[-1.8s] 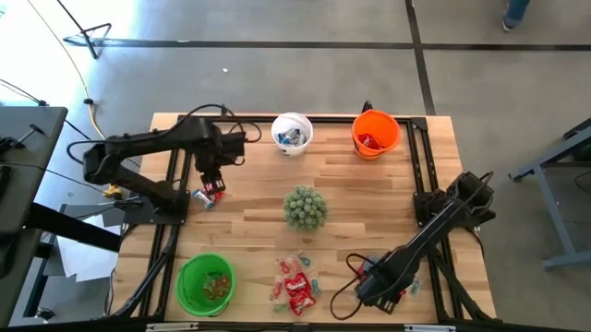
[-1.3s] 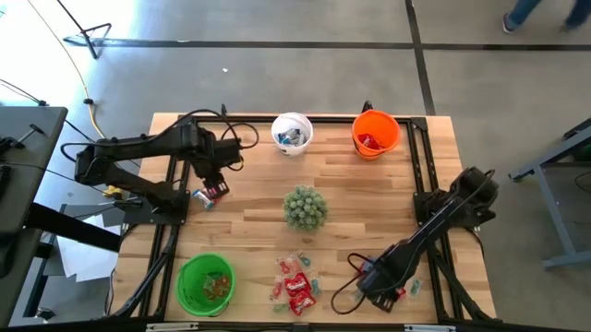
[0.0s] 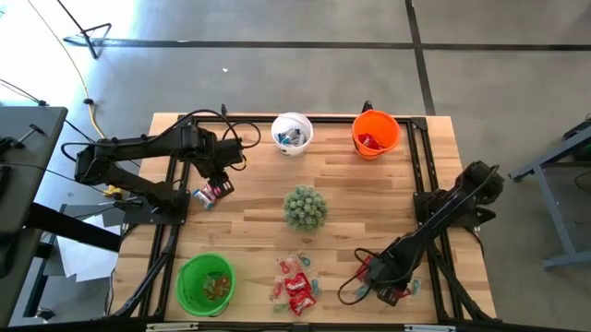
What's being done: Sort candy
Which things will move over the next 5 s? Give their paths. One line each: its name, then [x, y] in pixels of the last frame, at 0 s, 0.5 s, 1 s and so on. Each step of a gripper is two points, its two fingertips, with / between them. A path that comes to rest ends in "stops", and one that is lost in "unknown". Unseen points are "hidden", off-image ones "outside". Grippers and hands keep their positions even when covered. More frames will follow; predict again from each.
small red candy: [403, 292] hidden [364, 139] [370, 139] [375, 139] stops
robot's left gripper: [217, 174]/[221, 180] [226, 171]/[230, 178] [228, 167]/[232, 174] [227, 164]/[232, 169] [227, 163]/[232, 169] [228, 166]/[232, 172] [229, 169]/[233, 176] [230, 174]/[233, 181] [230, 179]/[233, 186] stops
robot's right gripper: [401, 289]/[401, 288] [396, 247]/[397, 247] [371, 167]/[371, 167] [376, 131]/[377, 130] [369, 145]/[376, 142] [369, 203]/[375, 199] [369, 254]/[374, 247] [367, 271]/[371, 263] [368, 277]/[371, 269] [370, 270]/[370, 268] [367, 274]/[370, 266]

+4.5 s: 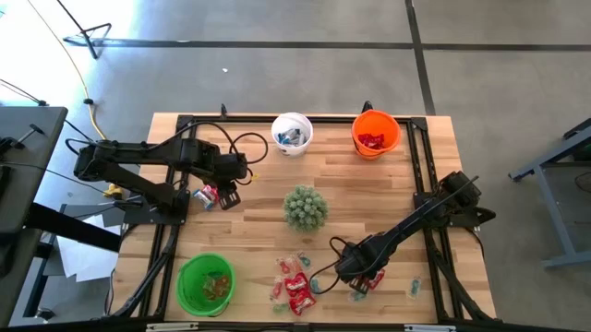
red candy packet: [371, 276] [371, 276] [372, 276] [374, 273] [373, 268] [366, 249] hidden hidden [351, 128] [374, 131] [376, 142]
robot's left gripper: [230, 181]/[233, 188] [230, 182]/[233, 188] [230, 182]/[233, 188] [230, 182]/[233, 188] [230, 181]/[234, 188] [230, 180]/[233, 187] [230, 178]/[233, 185] [230, 175]/[234, 182] [230, 172]/[234, 179] stops
robot's right gripper: [370, 270]/[370, 268] [367, 274]/[370, 266] [366, 272]/[370, 263] [371, 266]/[372, 264] [371, 263]/[371, 263] [366, 245]/[366, 245] [343, 208]/[343, 208] [333, 152]/[333, 152] [354, 116]/[354, 116] [376, 125]/[376, 125] [389, 139]/[391, 137]

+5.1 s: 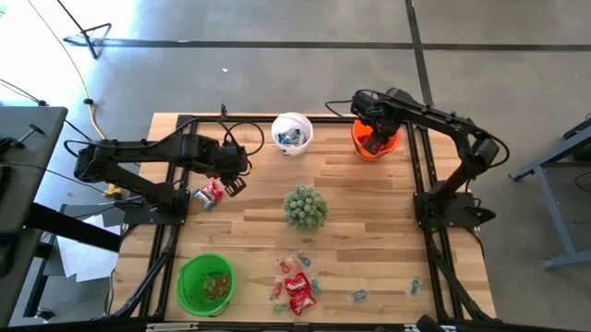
robot's left gripper: [229, 166]/[234, 172] [229, 168]/[234, 173] [229, 169]/[233, 175] [230, 184]/[233, 191] [230, 188]/[233, 195] [230, 188]/[233, 195] [230, 188]/[232, 195] [230, 187]/[232, 195] [230, 188]/[233, 195] [229, 191]/[233, 197] [228, 197]/[232, 204]
robot's right gripper: [384, 138]/[387, 135] [382, 152]/[386, 149] [383, 196]/[388, 193] [404, 255]/[409, 251] [417, 286]/[424, 278] [423, 293]/[430, 285] [408, 301]/[419, 299] [415, 293]/[423, 286] [417, 291]/[416, 280] [422, 295]/[416, 285] [420, 294]/[414, 285]

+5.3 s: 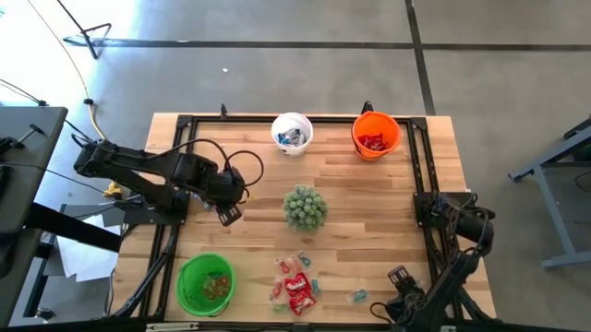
teal wrapped candy: [415, 288] [415, 287] [414, 286] [413, 285] hidden hidden hidden [298, 176] [300, 162] [295, 148] [289, 145]
robot's left gripper: [228, 199]/[232, 206] [228, 200]/[232, 206] [228, 199]/[232, 205] [228, 199]/[232, 205] [229, 199]/[232, 206] [234, 196]/[236, 203] [260, 195]/[262, 203] [287, 171]/[289, 180] [290, 147]/[294, 156] [293, 150]/[296, 159] [292, 144]/[296, 153]
robot's right gripper: [415, 293]/[409, 285] [409, 292]/[409, 291] [408, 290]/[408, 290] [408, 290]/[408, 290] [399, 287]/[399, 287] [347, 250]/[347, 250] [314, 191]/[314, 191] [295, 177]/[295, 177] [302, 162]/[302, 162] [297, 146]/[297, 146] [286, 145]/[286, 145]

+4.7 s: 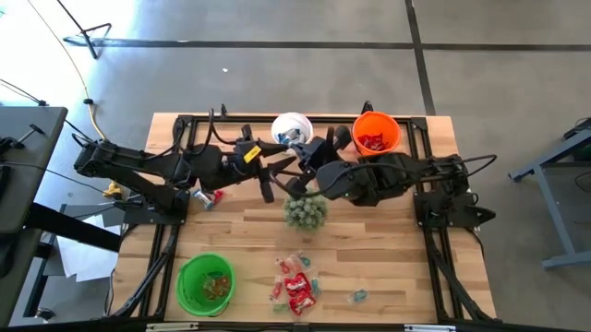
teal wrapped candy: [292, 145] [287, 145] [286, 145] [288, 146] [273, 158] [255, 172] [226, 229] [209, 280] hidden hidden hidden
robot's left gripper: [293, 147]/[296, 157] [292, 144]/[296, 153] [294, 148]/[294, 149] [291, 148]/[291, 148] [284, 142]/[284, 142] [259, 175]/[259, 175] [225, 236]/[225, 236] [192, 277]/[192, 277] [195, 291]/[197, 295] [210, 302]/[211, 308] [230, 291]/[230, 296]
robot's right gripper: [294, 144]/[294, 144] [285, 146]/[285, 145] [285, 146]/[285, 146] [288, 148]/[293, 142] [300, 145]/[310, 132] [329, 162]/[339, 151] [330, 172]/[339, 160] [330, 177]/[338, 164] [330, 179]/[338, 166] [334, 211]/[340, 198] [363, 270]/[367, 256]

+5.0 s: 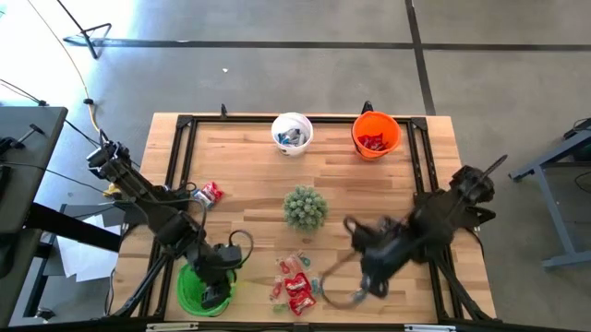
teal wrapped candy: [357, 296] [357, 296] [357, 296] [357, 296] [357, 296] hidden hidden hidden hidden [329, 222] [320, 208]
robot's left gripper: [230, 291]/[230, 296] [268, 270]/[267, 275] [275, 256]/[274, 261] [271, 264]/[270, 270] [274, 258]/[273, 264] [274, 258]/[273, 264] [274, 259]/[273, 265] [274, 259]/[273, 265] [274, 262]/[273, 268] [294, 242]/[293, 249] [307, 211]/[307, 222]
robot's right gripper: [363, 270]/[367, 256] [388, 293]/[390, 278] [374, 300]/[379, 287] [372, 299]/[374, 286] [365, 291]/[362, 278] [357, 301]/[353, 288] [356, 300]/[353, 288] [355, 294]/[355, 292] [357, 285]/[357, 285] [328, 224]/[328, 224] [320, 207]/[320, 206]

